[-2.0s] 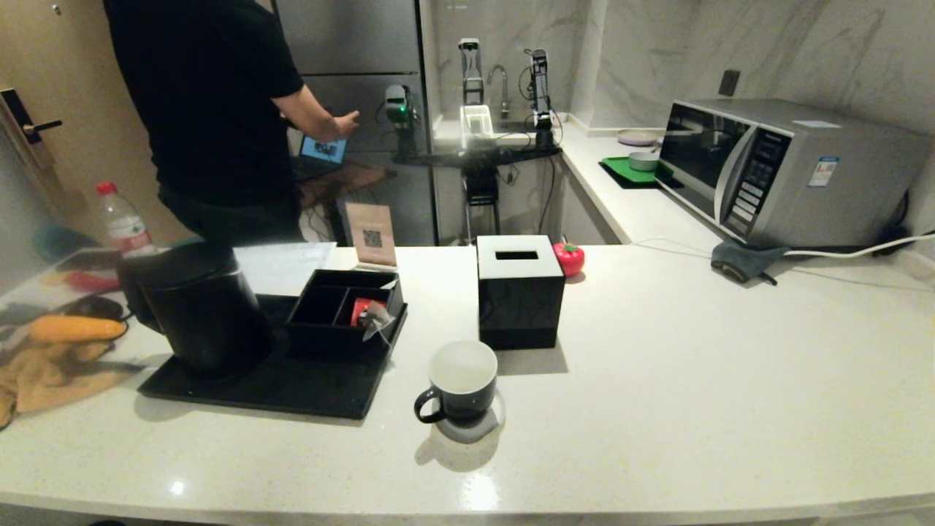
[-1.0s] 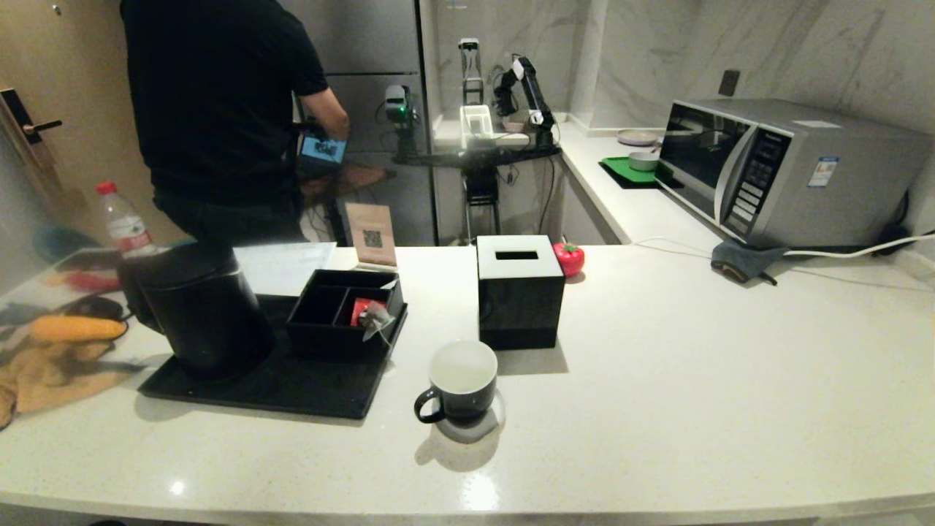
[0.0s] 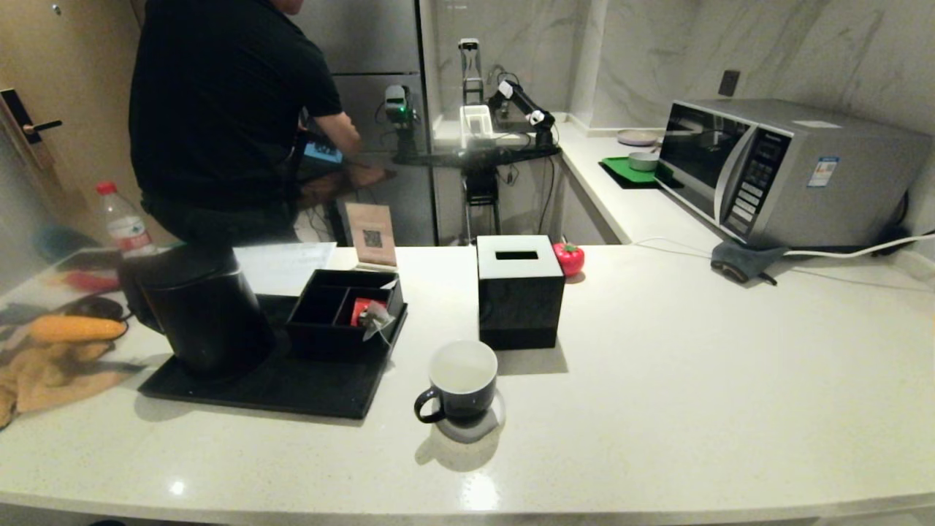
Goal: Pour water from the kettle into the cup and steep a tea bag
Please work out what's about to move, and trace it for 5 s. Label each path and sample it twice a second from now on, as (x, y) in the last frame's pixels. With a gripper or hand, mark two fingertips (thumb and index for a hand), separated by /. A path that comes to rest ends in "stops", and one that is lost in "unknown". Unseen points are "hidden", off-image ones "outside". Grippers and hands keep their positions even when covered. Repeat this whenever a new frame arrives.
human hand on the right: (354, 146)/(358, 155) (354, 144)/(358, 154) (346, 107)/(353, 117) (348, 95)/(354, 105) (355, 89)/(362, 101) (365, 94)/(372, 106) (370, 96)/(377, 108) (372, 99)/(379, 110) (362, 89)/(370, 101) (354, 92)/(361, 103) (353, 103)/(358, 114)
robot's left gripper: outside outside outside outside outside outside (50, 330)/(74, 329) (70, 313)/(116, 312) (97, 286)/(148, 287) (105, 283)/(158, 285) (99, 278)/(156, 279)

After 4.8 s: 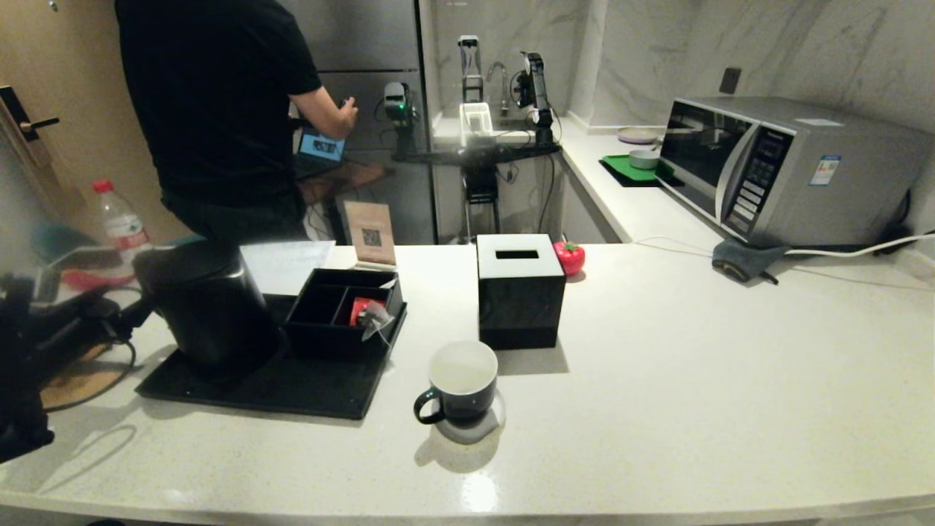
human hand on the right: (351, 98)/(356, 108) (356, 110)/(360, 124) (361, 122)/(364, 138) (365, 126)/(365, 142) (366, 128)/(366, 143) (364, 122)/(366, 136) (360, 107)/(365, 121) (355, 93)/(364, 106) (352, 85)/(362, 99) stops
robot's left gripper: (105, 281)/(160, 283) (96, 277)/(154, 278) (95, 273)/(154, 274) (97, 267)/(155, 270) (100, 266)/(157, 268) (104, 255)/(162, 259) (123, 241)/(179, 247) (133, 234)/(187, 242) (135, 232)/(189, 240) (144, 232)/(195, 242) (149, 232)/(197, 241)

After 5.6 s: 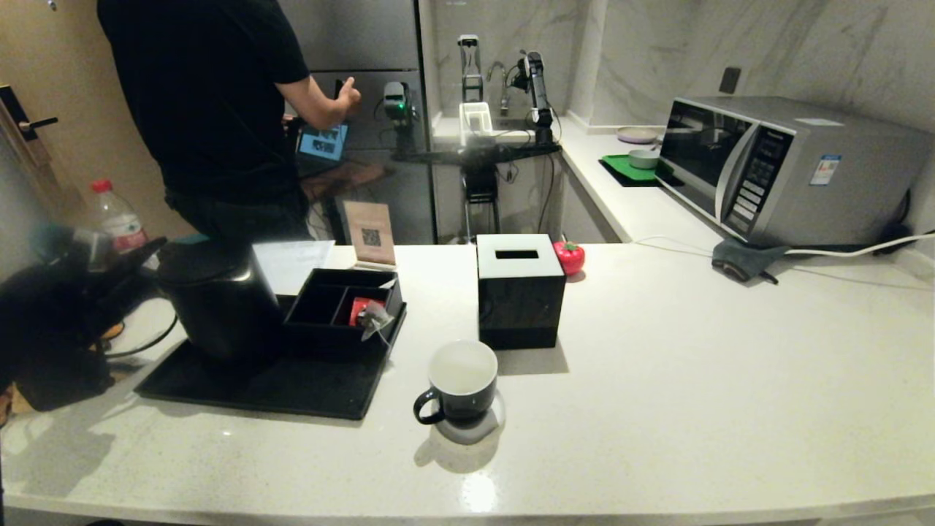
black electric kettle: (216, 301) (217, 298) (218, 298) (216, 301) (212, 304) (205, 304) (198, 300) (193, 296) (198, 294) (217, 290) (254, 286)
human hand on the right: (352, 77)/(359, 94) (351, 77)/(360, 94) (352, 77)/(361, 94) (352, 78)/(361, 95) (351, 79)/(361, 95) (348, 74)/(359, 90) (333, 73)/(350, 86) (331, 97)/(347, 109) (315, 129)/(320, 143) (307, 148)/(307, 163) (316, 158)/(314, 174)
robot's left gripper: (155, 233)/(194, 241) (166, 236)/(180, 239) (166, 237)/(181, 239) (161, 234)/(176, 236) (156, 237)/(172, 240) (145, 232)/(161, 235) (134, 228)/(151, 230) (126, 220)/(144, 223) (128, 210)/(147, 214) (157, 203)/(175, 207) (201, 192)/(218, 198)

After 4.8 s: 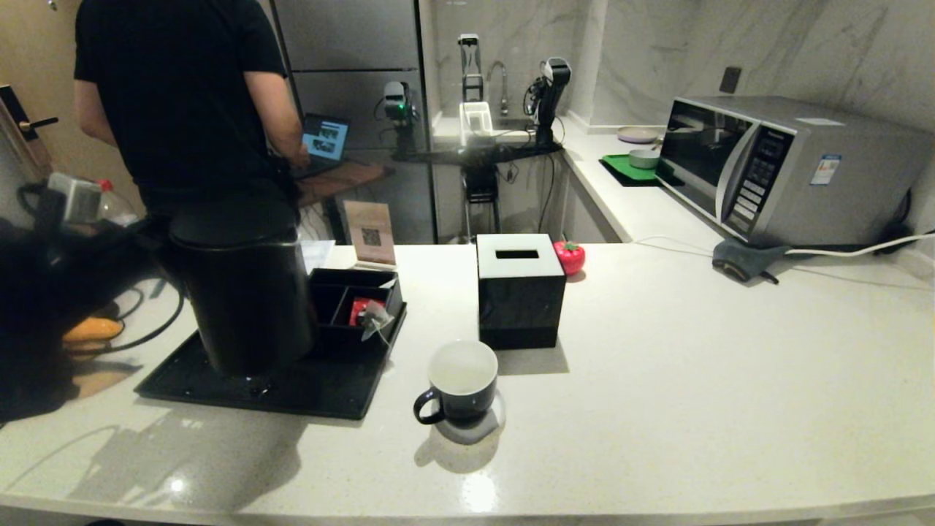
black electric kettle: (238, 288) (268, 283) (275, 281) (272, 293) (269, 308) (278, 318) (296, 320) (307, 319) (308, 321) (316, 327) (317, 321)
human hand on the right: (307, 150)/(308, 165) (321, 162)/(318, 180) outside outside outside outside outside (224, 190)/(227, 202) (153, 148)/(155, 161) (93, 224)/(88, 240) outside
robot's left gripper: (184, 197)/(201, 202) (216, 185)/(232, 191) (224, 177)/(241, 184) (221, 193)/(238, 200) (217, 199)/(235, 208) (227, 210)/(245, 221) (248, 208)/(268, 219) (253, 208)/(272, 219) (256, 211)/(275, 222) (264, 216)/(283, 227) (265, 211)/(283, 222)

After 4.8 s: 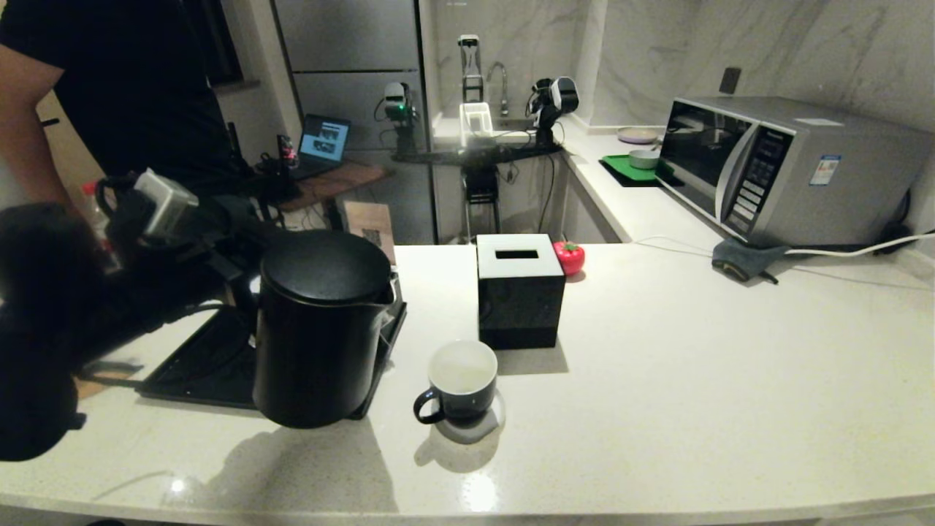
black electric kettle: (317, 324) (317, 317) (320, 318) (325, 322) (331, 325) (338, 328) (339, 330) (337, 328) (339, 324) (348, 328) (355, 329)
human hand on the right: outside (117, 143)/(107, 165) (209, 140)/(204, 156) (250, 154)/(247, 168) (259, 174)/(256, 188) (266, 193)/(264, 208) (276, 203)/(275, 217) (276, 199)/(276, 214) (273, 195)/(275, 210) (277, 188)/(279, 202) (294, 163)/(297, 177)
robot's left gripper: (265, 215)/(284, 226) (266, 207)/(285, 218) (272, 209)/(290, 221) (283, 212)/(300, 225) (295, 216)/(311, 230) (304, 217)/(320, 231) (303, 223)/(320, 237) (306, 223)/(322, 238) (313, 218)/(328, 234) (327, 221)/(341, 237) (334, 224)/(349, 240)

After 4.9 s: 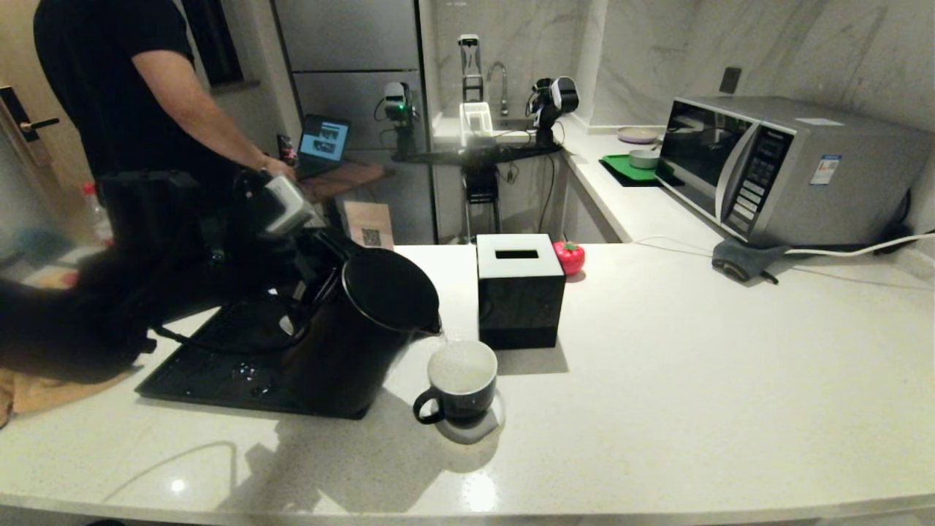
human hand on the right: (292, 169)/(295, 183) (299, 146)/(302, 161) (304, 134)/(304, 149) (327, 116)/(327, 131) (339, 105)/(342, 118) (344, 99)/(348, 114) (348, 98)/(351, 113) (349, 97)/(352, 111) (350, 96)/(353, 110) (350, 95)/(353, 108) (340, 96)/(343, 110)

